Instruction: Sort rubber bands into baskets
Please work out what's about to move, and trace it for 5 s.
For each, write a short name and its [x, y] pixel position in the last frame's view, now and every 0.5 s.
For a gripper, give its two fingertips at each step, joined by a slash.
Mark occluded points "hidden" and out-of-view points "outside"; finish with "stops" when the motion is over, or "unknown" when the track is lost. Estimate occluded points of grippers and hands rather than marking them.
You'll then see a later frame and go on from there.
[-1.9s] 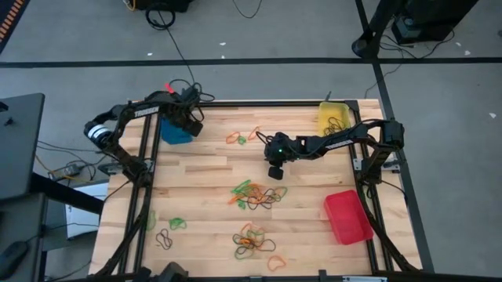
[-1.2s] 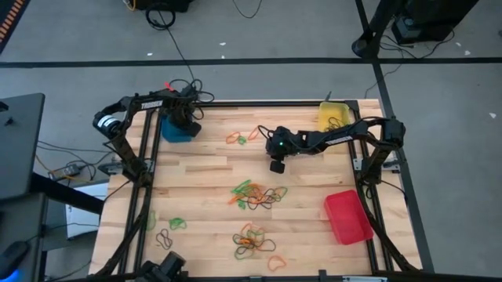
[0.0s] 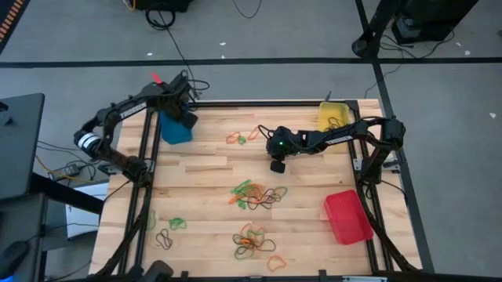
blue basket: [176, 127] [177, 128] [180, 125] [184, 132] [187, 136] [187, 136] [185, 135] [181, 133] stops
robot's left gripper: [180, 120]/[180, 121] [181, 128]/[186, 131] [187, 132]/[189, 133] [196, 123]/[196, 123] [198, 128]/[198, 128] [195, 136]/[201, 141] [193, 142]/[201, 149] [193, 139]/[194, 140] [188, 125]/[188, 126] [196, 113]/[196, 113] [233, 124]/[233, 124]
robot's right gripper: [268, 154]/[268, 150] [270, 155]/[271, 152] [270, 155]/[271, 152] [271, 155]/[271, 152] [271, 155]/[271, 152] [272, 157]/[272, 153] [270, 154]/[270, 151] [270, 155]/[271, 151] [270, 155]/[271, 151] [269, 154]/[270, 151] [255, 140]/[256, 136]

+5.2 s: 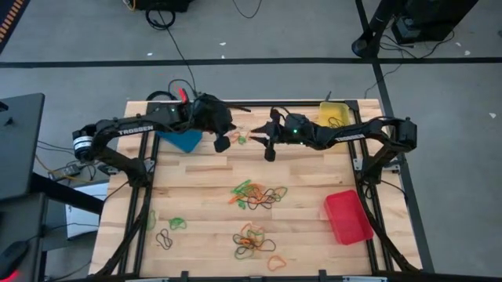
black rubber band: [235, 136] [239, 147] [244, 154] [249, 153] [267, 140] hidden hidden hidden hidden hidden [329, 132]
robot's left gripper: [236, 129]/[236, 129] [242, 140]/[242, 140] [248, 145]/[248, 145] [247, 142]/[247, 142] [236, 140]/[237, 145] [223, 147]/[224, 152] [208, 154]/[210, 159] [194, 154]/[197, 158] [173, 156]/[176, 160] [197, 150]/[200, 155] [211, 135]/[214, 139]
robot's right gripper: [250, 137]/[251, 131] [247, 146]/[248, 138] [249, 149]/[249, 142] [250, 146]/[250, 146] [272, 132]/[272, 132] [316, 109]/[317, 108] [340, 112]/[340, 112] [333, 117]/[340, 113] [312, 116]/[321, 110] [311, 116]/[320, 110] [330, 110]/[339, 106]

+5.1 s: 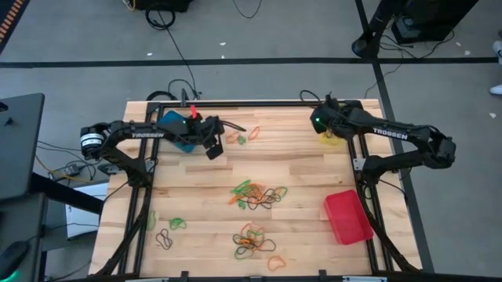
blue basket: [178, 132] [178, 132] [177, 132] [173, 133] [169, 134] [168, 135] [168, 135] [168, 135] [168, 135] [163, 133] [163, 130]
robot's left gripper: [210, 133]/[213, 137] [205, 123]/[208, 126] [204, 123]/[207, 126] [201, 129]/[204, 133] [194, 150]/[197, 154] [201, 138]/[204, 142] [200, 138]/[203, 142] [198, 141]/[201, 145] [175, 130]/[178, 132] [159, 116]/[162, 118] [164, 118]/[167, 119]
robot's right gripper: [330, 114]/[340, 110] [328, 115]/[338, 110] [336, 108]/[346, 104] [328, 122]/[336, 115] [333, 112]/[346, 103] [322, 115]/[336, 105] [329, 122]/[342, 113] [329, 122]/[343, 114] [312, 121]/[324, 112] [313, 129]/[325, 120] [311, 133]/[323, 124]

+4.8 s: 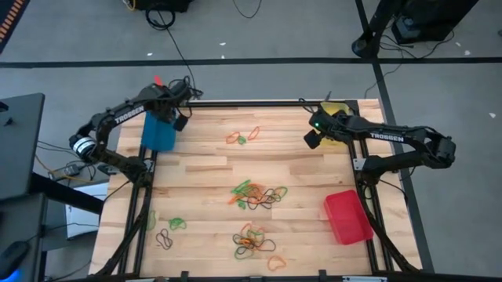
blue basket: [159, 130] [168, 131] [177, 132] [181, 131] stops
black rubber band: [271, 196] [271, 196] [271, 196] [271, 196] [271, 196] [271, 196] [271, 196] [269, 194] [269, 183] [271, 172] hidden
green rubber band: [280, 193] [280, 193] [280, 193] [280, 193] [280, 193] [280, 193] [280, 193] hidden [276, 182] [277, 171] [277, 171]
black rubber band: [257, 203] [257, 203] [257, 203] [257, 203] [257, 203] [257, 203] [257, 203] [257, 201] [258, 195] [262, 190] [264, 191]
black rubber band: [265, 201] [265, 201] [265, 201] [265, 201] [265, 201] [265, 201] [265, 201] [265, 200] [265, 193] [267, 186] [270, 190]
robot's left gripper: [162, 116]/[165, 118] [168, 123]/[171, 125] [186, 130]/[189, 131] [186, 125]/[188, 127] [209, 132]/[211, 134] [229, 154]/[230, 157] [234, 156]/[235, 159] [235, 154]/[236, 157] [234, 151]/[235, 154] [234, 151]/[235, 154] [240, 155]/[241, 158]
robot's right gripper: [313, 132]/[325, 123] [309, 135]/[320, 126] [303, 135]/[314, 125] [295, 150]/[304, 139] [272, 181]/[273, 167] [270, 190]/[270, 180] [270, 191]/[270, 184] [270, 192]/[270, 191] [273, 170]/[273, 170] [283, 153]/[283, 153] [317, 115]/[317, 115]

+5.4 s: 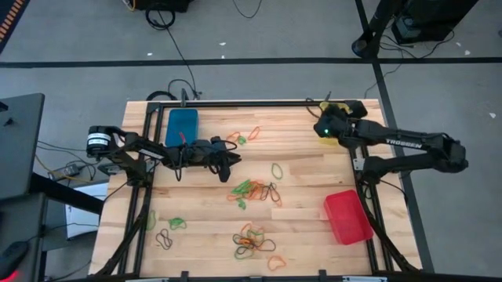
black rubber band: [267, 192] [267, 192] [267, 192] [267, 192] [267, 192] [271, 192] [276, 192] [280, 192] [274, 199] stops
orange rubber band: [271, 193] [271, 193] [271, 193] [271, 193] [271, 193] [275, 193] [278, 192] [282, 192] [287, 195] [287, 194] [290, 192]
robot's right gripper: [335, 109]/[335, 109] [335, 118]/[341, 115] [283, 158]/[285, 152] [271, 184]/[272, 178] [272, 189]/[273, 185] [269, 179]/[270, 179] [274, 174]/[274, 174] [284, 184]/[284, 184] [288, 196]/[288, 189] [288, 192]/[288, 185] [289, 189]/[288, 182]

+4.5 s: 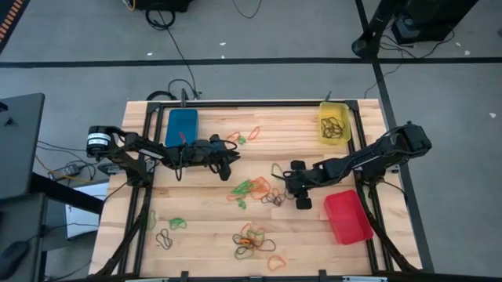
black rubber band: [274, 198] [276, 198] [277, 198] [280, 191] [295, 157] [312, 134] [328, 127] [331, 128] stops
orange rubber band: [287, 194] [290, 192] [291, 190] [291, 184] [296, 148] [317, 120] [329, 121] [332, 127] stops
robot's right gripper: [288, 192]/[288, 185] [289, 189]/[288, 182] [294, 189]/[293, 182] [292, 181]/[292, 181] [299, 139]/[299, 138] [326, 110]/[326, 110] [336, 112]/[338, 110] [337, 117]/[342, 113] [297, 164]/[298, 159] [287, 182]/[287, 177] [280, 192]/[281, 187]

